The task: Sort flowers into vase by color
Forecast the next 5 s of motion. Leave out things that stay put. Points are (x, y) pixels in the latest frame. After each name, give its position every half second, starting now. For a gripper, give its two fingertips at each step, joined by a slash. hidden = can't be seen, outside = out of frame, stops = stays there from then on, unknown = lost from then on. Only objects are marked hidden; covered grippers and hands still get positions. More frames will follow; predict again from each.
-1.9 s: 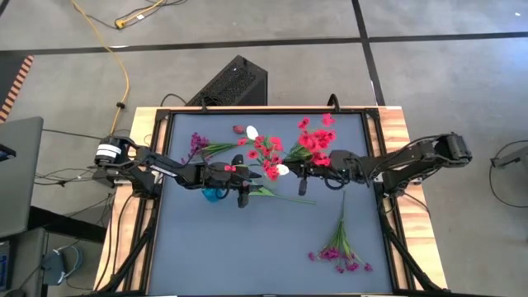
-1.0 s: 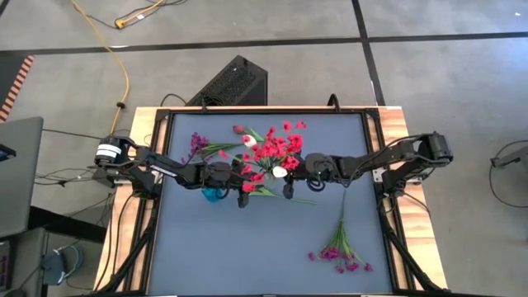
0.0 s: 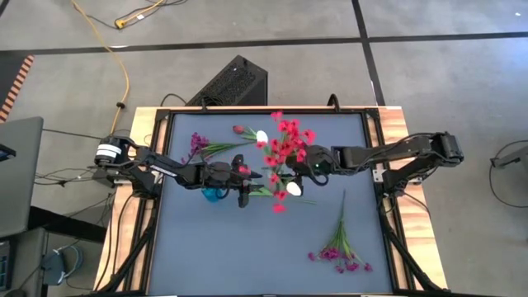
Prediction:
purple flower bunch: (206, 148) (206, 148) (206, 148) (206, 148) (206, 148) (206, 148) (206, 148) (206, 148) (195, 156) (177, 144) (184, 179)
robot's left gripper: (262, 177)/(264, 185) (263, 178)/(264, 186) (263, 178)/(264, 186) (263, 178)/(264, 186) (255, 178)/(257, 186) (229, 166)/(232, 174) (226, 142)/(230, 149) (235, 139)/(237, 146) (224, 148)/(224, 148) (198, 115)/(198, 115) (197, 156)/(197, 156)
robot's right gripper: (276, 175)/(278, 163) (276, 172)/(279, 160) (282, 177)/(283, 165) (301, 185)/(301, 172) (324, 188)/(326, 175) (325, 194)/(327, 182) (321, 197)/(322, 185) (320, 194)/(321, 181) (319, 193)/(321, 181) (312, 196)/(313, 183) (303, 215)/(300, 200)

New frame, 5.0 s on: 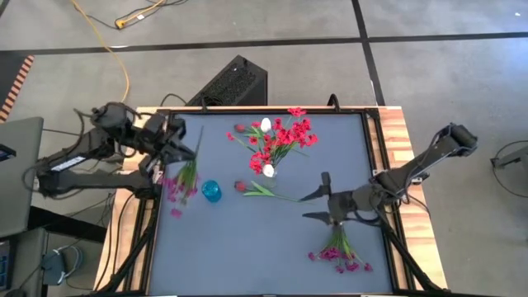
purple flower bunch: (184, 179) (201, 207) (219, 235) (234, 259) (240, 266) (244, 247) (240, 212) (235, 204) (233, 201) (220, 186) (199, 167)
robot's left gripper: (197, 156)/(197, 156) (236, 229)/(236, 229) (258, 239)/(258, 239) (258, 238)/(258, 238) (257, 226)/(256, 232) (246, 202)/(246, 211) (261, 210)/(260, 220) (263, 203)/(263, 213) (261, 208)/(261, 212) (251, 200)/(251, 201) (217, 177)/(217, 177)
robot's right gripper: (303, 215)/(300, 200) (288, 232)/(287, 222) (269, 231)/(266, 228) (267, 224)/(265, 223) (271, 232)/(271, 231) (274, 226)/(274, 225) (265, 214)/(265, 213) (255, 210)/(255, 209) (256, 210)/(256, 209) (258, 216)/(257, 204) (271, 218)/(269, 203)

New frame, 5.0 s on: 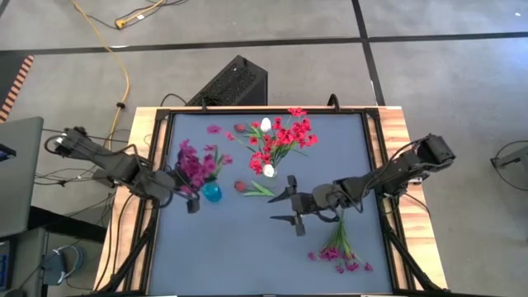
purple flower bunch: (199, 167) (192, 160) (183, 153) (193, 158) (200, 163) (200, 164) (203, 164) (203, 164) (208, 162) stops
robot's left gripper: (217, 177)/(217, 177) (209, 171)/(209, 171) (202, 166)/(202, 166) (210, 173)/(210, 173) (212, 176)/(212, 177) (212, 175)/(212, 176) (215, 176)/(215, 176) (215, 176)/(215, 176) (214, 175)/(216, 178) (207, 179)/(209, 186) (197, 210)/(196, 216)
robot's right gripper: (271, 218)/(269, 203) (271, 218)/(269, 203) (270, 218)/(268, 203) (270, 217)/(268, 202) (272, 220)/(269, 205) (272, 220)/(270, 205) (266, 181)/(272, 172) (266, 177)/(273, 168) (266, 177)/(273, 168) (266, 177)/(273, 168) (266, 203)/(267, 192)

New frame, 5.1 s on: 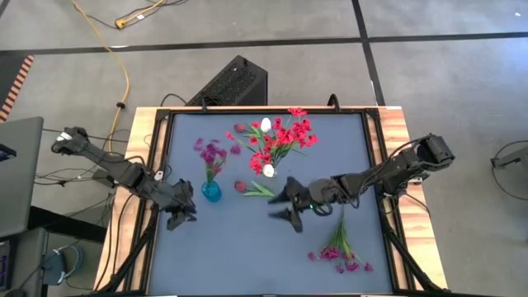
purple flower bunch: (339, 247) (339, 247) (339, 247) (339, 247) (331, 259) (308, 269) (282, 250) (266, 240) (259, 233) (255, 225) (226, 200)
robot's left gripper: (196, 213)/(195, 220) (208, 239)/(207, 245) (216, 246)/(215, 252) (222, 243)/(220, 249) (224, 241)/(222, 248) (232, 239)/(229, 246) (252, 248)/(249, 255) (266, 245)/(264, 253) (268, 242)/(267, 247) (266, 244)/(266, 244) (236, 220)/(236, 220)
robot's right gripper: (269, 215)/(268, 203) (288, 251)/(284, 238) (336, 235)/(330, 222) (353, 218)/(341, 212) (344, 230)/(343, 229) (313, 255)/(312, 254) (270, 250)/(270, 248) (260, 245)/(259, 243) (259, 242)/(258, 240) (260, 245)/(258, 237) (278, 245)/(275, 229)

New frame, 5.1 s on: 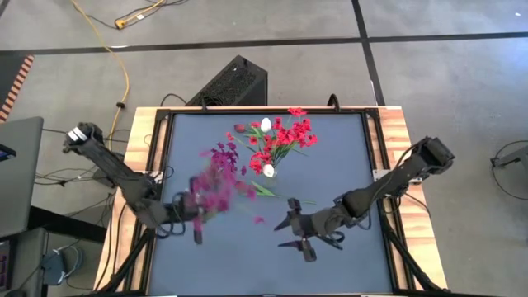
purple flower bunch: (220, 164) (220, 164) (220, 164) (220, 163) (220, 162) (218, 159) (221, 175) (218, 184) (215, 187) stops
purple flower bunch: (215, 191) (183, 158) (178, 148) (180, 149) (183, 149) (191, 156) (197, 157) (202, 160) stops
robot's left gripper: (228, 207)/(228, 207) (207, 181)/(207, 181) (201, 172)/(201, 172) (200, 169)/(200, 169) (205, 171)/(205, 172) (207, 175)/(208, 175) (208, 177)/(210, 179) (206, 176)/(209, 180) (201, 174)/(202, 179) (196, 184)/(197, 189) (202, 205)/(202, 210)
robot's right gripper: (279, 246)/(275, 230) (276, 248)/(274, 233) (275, 244)/(272, 229) (273, 241)/(271, 226) (273, 239)/(270, 225) (273, 239)/(270, 225) (273, 241)/(271, 227) (274, 242)/(271, 228) (277, 241)/(275, 227) (287, 219)/(287, 207) (291, 206)/(293, 196)

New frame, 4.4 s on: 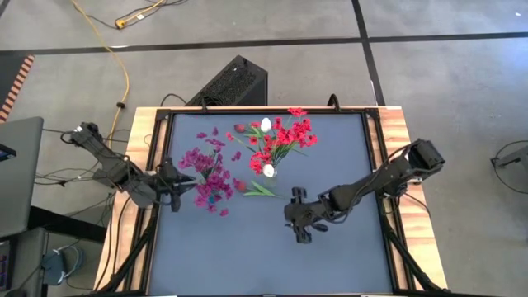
red tulip with green leaves: (264, 192) (264, 192) (265, 192) (265, 191) (258, 208) (251, 225) (241, 241) (237, 249) (237, 249) (235, 244) (227, 249)
robot's left gripper: (196, 179)/(198, 184) (200, 200)/(201, 205) (203, 213)/(203, 218) (206, 221)/(205, 226) (214, 236)/(213, 242) (237, 243)/(237, 250) (267, 244)/(268, 251) (268, 244)/(269, 251) (265, 240)/(266, 247) (260, 239)/(262, 246) (256, 238)/(257, 238)
robot's right gripper: (286, 225)/(285, 213) (291, 205)/(293, 196) (295, 203)/(298, 194) (298, 209)/(298, 209) (287, 232)/(287, 232) (285, 230)/(285, 230) (275, 242)/(275, 242) (276, 244)/(276, 244) (276, 244)/(276, 244) (275, 242)/(275, 242) (274, 240)/(273, 236)

